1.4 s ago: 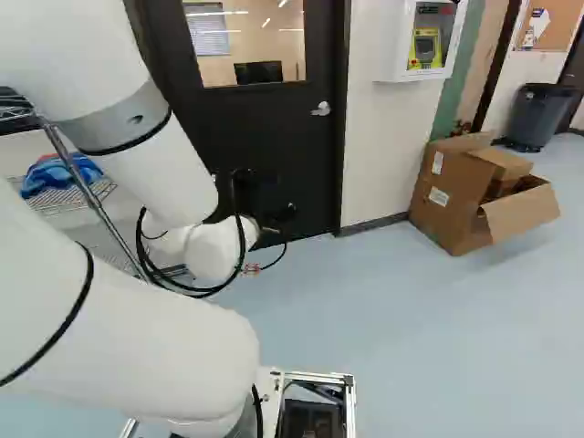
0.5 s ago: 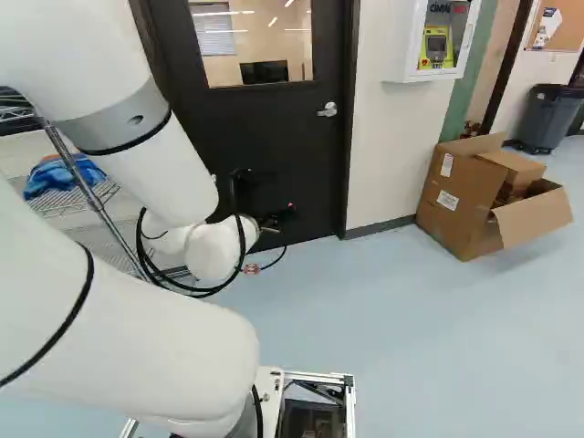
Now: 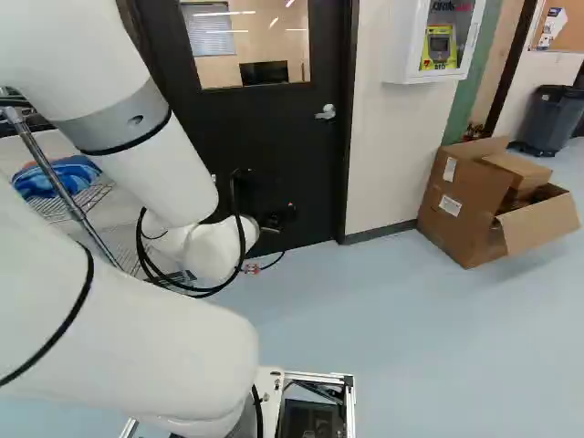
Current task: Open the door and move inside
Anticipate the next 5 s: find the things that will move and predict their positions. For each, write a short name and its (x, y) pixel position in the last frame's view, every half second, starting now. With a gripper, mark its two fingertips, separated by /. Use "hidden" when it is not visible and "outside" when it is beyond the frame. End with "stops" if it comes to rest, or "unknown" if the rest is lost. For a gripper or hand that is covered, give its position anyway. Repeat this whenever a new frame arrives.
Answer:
dark door with window: (254, 115) (244, 117) (233, 120) (231, 122) (239, 125) (248, 128) (240, 132) (231, 134) stops
black robot gripper: (239, 208)/(295, 209) (239, 208)/(295, 209) (239, 208)/(295, 209) (239, 208)/(295, 209) (239, 208)/(295, 209) (239, 208)/(295, 209) (239, 208)/(295, 209) (239, 208)/(295, 209) (239, 204)/(295, 205) (240, 200)/(296, 201) (243, 188)/(298, 189)

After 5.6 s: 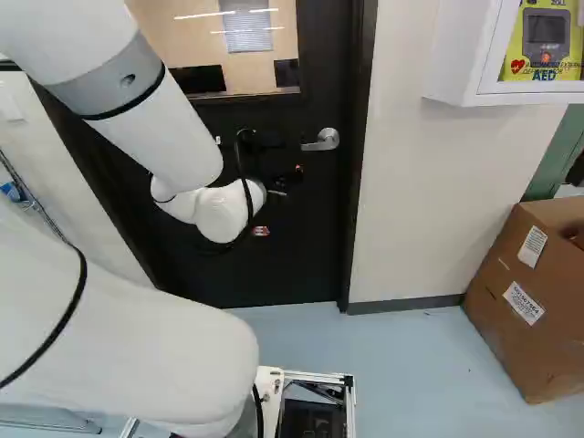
black robot gripper: (248, 170)/(302, 171) (252, 156)/(305, 157) (255, 145)/(306, 146) (258, 138)/(307, 139) (261, 141)/(308, 143) (264, 150)/(309, 152) (266, 159)/(310, 162) (266, 164)/(311, 167) (268, 166)/(315, 168) (268, 162)/(317, 164) (266, 151)/(316, 153)

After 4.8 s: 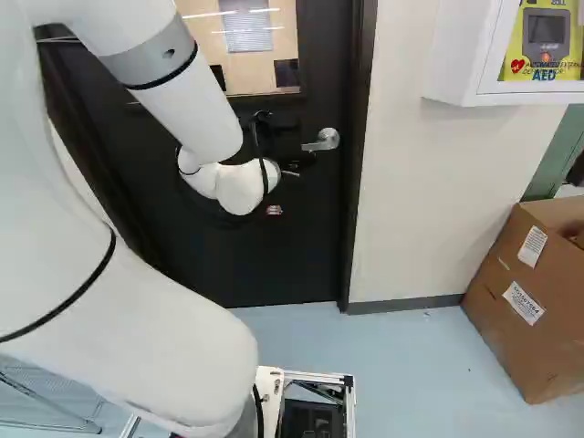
black robot gripper: (266, 156)/(316, 158) (266, 144)/(317, 146) (273, 137)/(320, 140) (277, 137)/(322, 140) (280, 142)/(323, 146) (280, 152)/(322, 156) (282, 162)/(324, 167) (286, 163)/(327, 170) (288, 161)/(329, 170) (287, 158)/(327, 166) (284, 154)/(323, 162)

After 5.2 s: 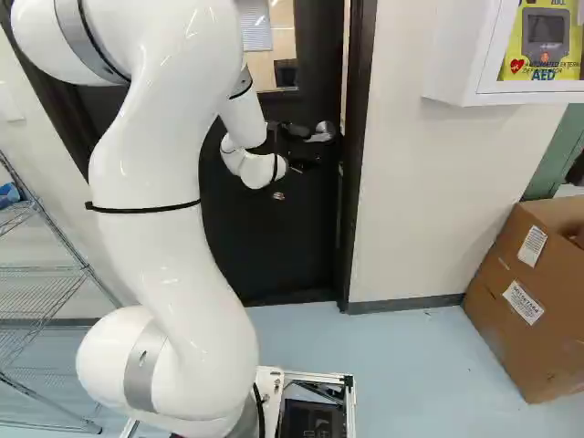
dark door with window: (226, 131) (225, 130) (224, 129) (221, 127) (220, 127) (220, 127) (220, 127) (217, 126) (211, 124) (207, 123) (203, 121)
black robot gripper: (282, 152)/(320, 160) (279, 150)/(316, 158) (276, 148)/(311, 155) (272, 146)/(306, 153) (265, 148)/(300, 154) (251, 152)/(288, 156) (238, 153)/(274, 156) (231, 152)/(266, 154) (227, 151)/(261, 153) (229, 152)/(264, 154) (232, 153)/(267, 155)

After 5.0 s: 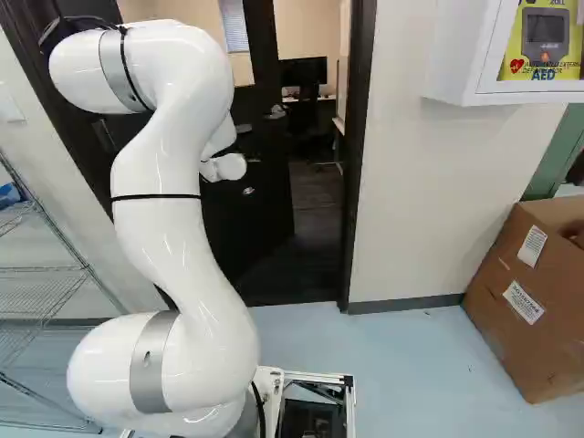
dark door with window: (203, 121) (202, 121) (202, 121) (202, 121) (202, 121) (202, 121) (202, 121) (202, 121) (204, 122) (228, 125) (263, 128)
black robot gripper: (232, 153)/(267, 155) (236, 156)/(274, 158) (242, 160)/(281, 162) (246, 166)/(288, 168) (252, 173)/(295, 176) (258, 181)/(305, 183) (265, 187)/(314, 190) stops

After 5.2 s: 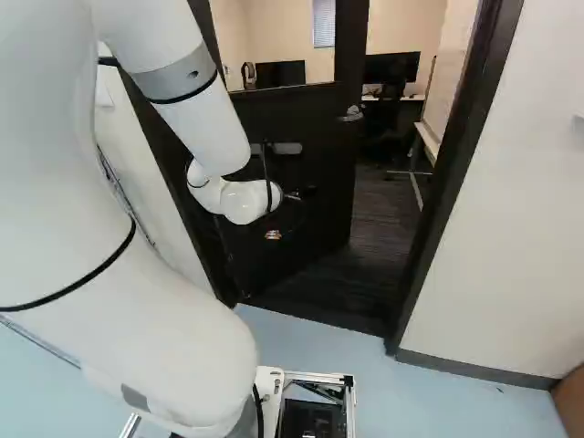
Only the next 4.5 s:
dark door with window: (277, 130) (276, 131) (276, 134) (276, 139) (275, 143) (276, 149) (276, 152) (276, 154) (268, 153) (263, 151)

